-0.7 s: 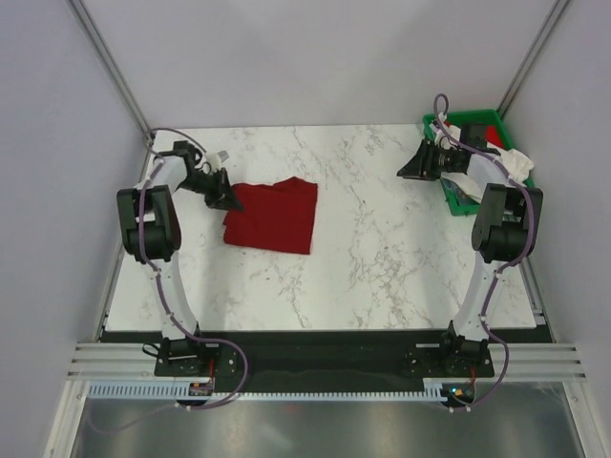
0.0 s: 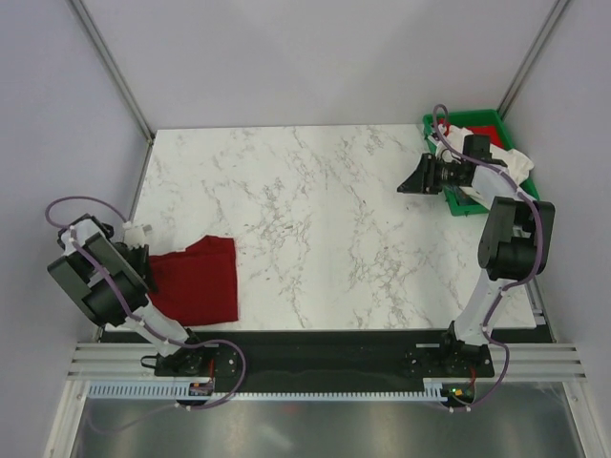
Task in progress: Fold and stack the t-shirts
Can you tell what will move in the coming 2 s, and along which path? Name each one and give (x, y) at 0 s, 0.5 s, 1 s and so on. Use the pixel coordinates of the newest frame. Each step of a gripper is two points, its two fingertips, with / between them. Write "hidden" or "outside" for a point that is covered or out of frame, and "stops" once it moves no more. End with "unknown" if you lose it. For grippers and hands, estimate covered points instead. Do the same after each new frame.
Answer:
folded red t-shirt: (194, 282) (164, 286) (159, 286) stops
robot's left gripper: (155, 290)/(155, 290) (125, 292)/(125, 292) (114, 288)/(122, 288) (138, 216)/(170, 224) (185, 195)/(214, 202)
robot's right gripper: (398, 189)/(403, 190) (401, 194)/(405, 194) (401, 199)/(405, 199) (404, 185)/(419, 182) (408, 175)/(432, 174)

